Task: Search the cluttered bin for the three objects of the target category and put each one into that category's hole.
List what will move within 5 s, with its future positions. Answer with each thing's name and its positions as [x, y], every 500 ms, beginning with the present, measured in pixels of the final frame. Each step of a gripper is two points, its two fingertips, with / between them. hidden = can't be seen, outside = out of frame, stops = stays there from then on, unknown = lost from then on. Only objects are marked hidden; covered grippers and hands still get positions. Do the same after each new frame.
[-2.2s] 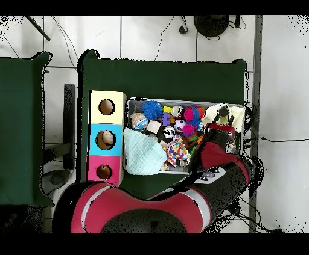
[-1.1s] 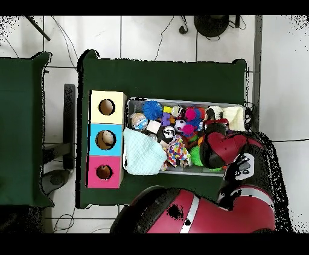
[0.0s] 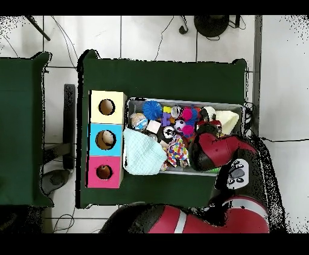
pale yellow cloth: [221, 122] [216, 124] [210, 128] [202, 132] [189, 140] [178, 151] [173, 168] [162, 174] [156, 173] [154, 171] [152, 172]
gripper: [207, 115]/[215, 114] [202, 119]/[209, 119] [196, 123]/[204, 124] [194, 133]/[202, 135] [181, 143]/[190, 145] [175, 158]/[184, 161] [166, 180]/[175, 182] [146, 185]/[155, 186] [147, 183]/[156, 184] [158, 177]/[169, 179] [162, 174]/[173, 176]

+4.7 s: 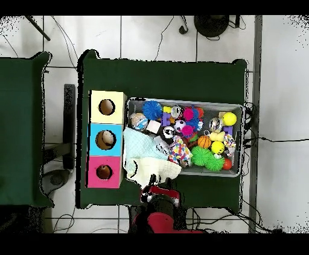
gripper: [159, 176]/[170, 178] [163, 173]/[174, 175] [170, 173]/[181, 174] [166, 173]/[177, 172] [167, 173]/[177, 172] [176, 179]/[186, 179] [180, 180]/[189, 180] [187, 177]/[196, 177] [191, 175]/[200, 173] stops

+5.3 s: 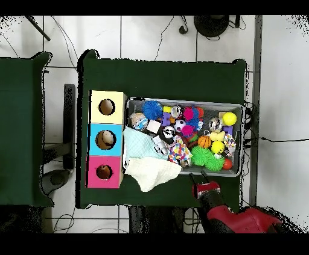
yellow plush keychain toy: [217, 137] [217, 137] [217, 136] [217, 136] [217, 135] [217, 135] [217, 135] [217, 134] [218, 133] [219, 131] [221, 130]
small orange basketball: [204, 141] [204, 141] [204, 141] [204, 140] [204, 140] [204, 140] [204, 140] [205, 139] [207, 138] [208, 136] [208, 132]
gripper: [194, 173]/[202, 171] [199, 162]/[207, 163] [198, 163]/[206, 166] [200, 157]/[208, 160] [207, 150]/[216, 153] [211, 145]/[220, 149] [206, 144]/[214, 147] [204, 145]/[211, 148] [210, 143]/[218, 146] [213, 139]/[221, 143] [215, 131]/[223, 134]

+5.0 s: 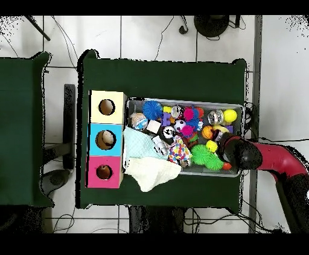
yellow plush keychain toy: [221, 130] [221, 131] [220, 131] [220, 132] [220, 132] [220, 132] [220, 132] [220, 131] [219, 132] [218, 136] [213, 139]
small orange basketball: [208, 132] [207, 134] [206, 135] [206, 137] [206, 138] [206, 138] [205, 138] [205, 137] [205, 137] [206, 138] [203, 139]
gripper: [215, 131]/[223, 134] [221, 124]/[229, 128] [220, 125]/[228, 129] [215, 128]/[223, 131] [215, 128]/[223, 131] [215, 128]/[223, 130] [214, 129]/[223, 130] [219, 127]/[220, 127] [220, 127]/[220, 127] [219, 134]/[220, 134] [214, 138]/[215, 138]

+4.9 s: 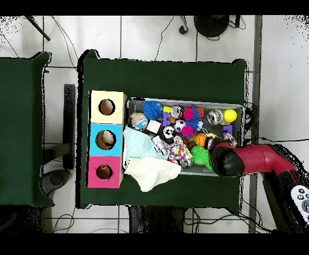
yellow plush keychain toy: [213, 139] [211, 140] [211, 140] [200, 140] [185, 141] [171, 150] [157, 164] [145, 171] [129, 170] [116, 166] [119, 160]
small orange basketball: [202, 140] [210, 134] [209, 132] [208, 134] [207, 136] [206, 138] stops
gripper: [215, 138]/[216, 138] [213, 139]/[214, 139] [214, 139]/[215, 139] [204, 139]/[205, 139] [190, 143]/[191, 143] [173, 154]/[174, 154] [160, 165]/[160, 165] [151, 169]/[151, 170] [137, 169]/[138, 169] [120, 167]/[120, 167] [120, 161]/[121, 162]

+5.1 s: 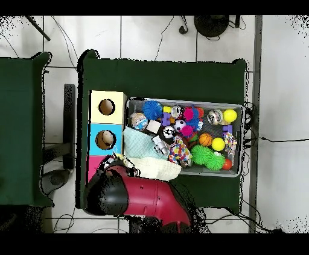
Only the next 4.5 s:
yellow plush keychain toy: [119, 159] [126, 153] [119, 155] [115, 156] [113, 157] [110, 158] [105, 161] [100, 167] [98, 170] [101, 171]
gripper: [123, 160]/[123, 160] [129, 154]/[129, 154] [123, 156]/[123, 156] [118, 156]/[118, 156] [117, 158]/[117, 158] [112, 158]/[112, 158] [106, 161]/[107, 161] [100, 169]/[101, 169] [99, 171]/[100, 171] [103, 171]/[103, 172]

